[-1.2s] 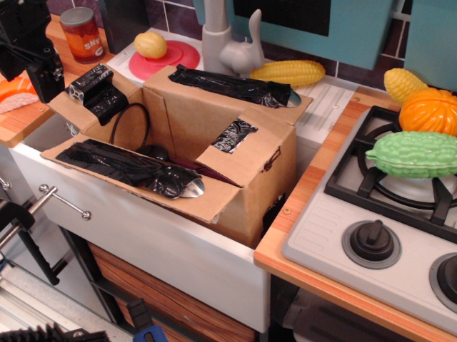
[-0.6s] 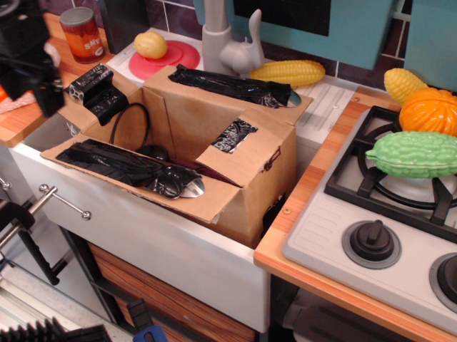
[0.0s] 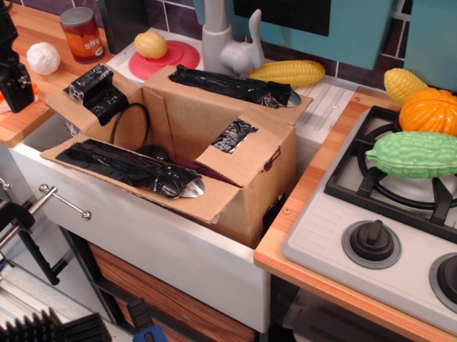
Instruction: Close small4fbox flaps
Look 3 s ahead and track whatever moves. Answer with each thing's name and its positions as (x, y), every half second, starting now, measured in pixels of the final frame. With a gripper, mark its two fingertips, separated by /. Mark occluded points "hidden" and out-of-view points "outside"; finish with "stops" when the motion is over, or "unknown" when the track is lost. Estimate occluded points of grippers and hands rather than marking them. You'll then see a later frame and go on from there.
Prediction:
cardboard box flap with taped weight: (95, 100) (95, 100) (95, 100) (105, 99) (119, 100) (125, 110) (127, 114)
black robot gripper: (21, 110)/(0, 94) (43, 95)/(11, 81) (44, 109)/(14, 98) (69, 111)/(38, 102) (102, 109)/(69, 102) (120, 121)/(86, 115) (125, 128)/(92, 121)

